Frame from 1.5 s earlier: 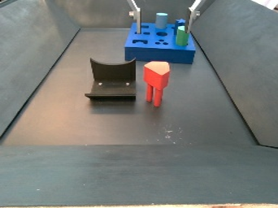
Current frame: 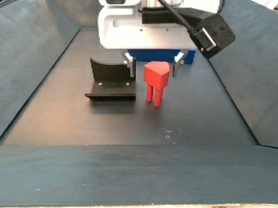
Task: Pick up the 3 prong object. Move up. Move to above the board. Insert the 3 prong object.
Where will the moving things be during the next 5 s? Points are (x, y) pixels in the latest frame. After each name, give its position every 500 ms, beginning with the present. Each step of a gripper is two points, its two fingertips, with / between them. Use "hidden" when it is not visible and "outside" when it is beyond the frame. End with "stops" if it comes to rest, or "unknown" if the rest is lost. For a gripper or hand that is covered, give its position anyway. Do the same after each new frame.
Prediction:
red three-prong object: (156, 82) (156, 82) (154, 81) (152, 79) (153, 78) (155, 63) (166, 42) (179, 18) hidden hidden hidden
gripper: (135, 75)/(171, 75) (137, 80)/(171, 79) (146, 79)/(162, 79) (144, 77)/(159, 77) (146, 76)/(161, 77) (146, 59)/(163, 59) (157, 41)/(175, 40) (169, 7)/(190, 5) outside outside outside

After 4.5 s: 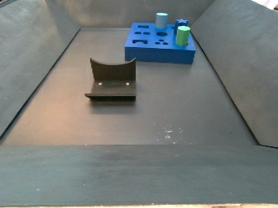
red three-prong object: hidden hidden hidden hidden hidden hidden (166, 15) (164, 20) (162, 24) stops
gripper: outside outside outside outside outside outside (160, 10)/(170, 9) (159, 16)/(168, 14) (156, 23)/(165, 20) stops

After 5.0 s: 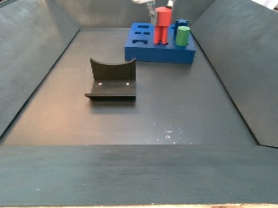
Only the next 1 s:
red three-prong object: (162, 25) (165, 27) (165, 34)
gripper: (157, 23)/(165, 20) (161, 26)/(169, 22) (161, 33)/(168, 30)

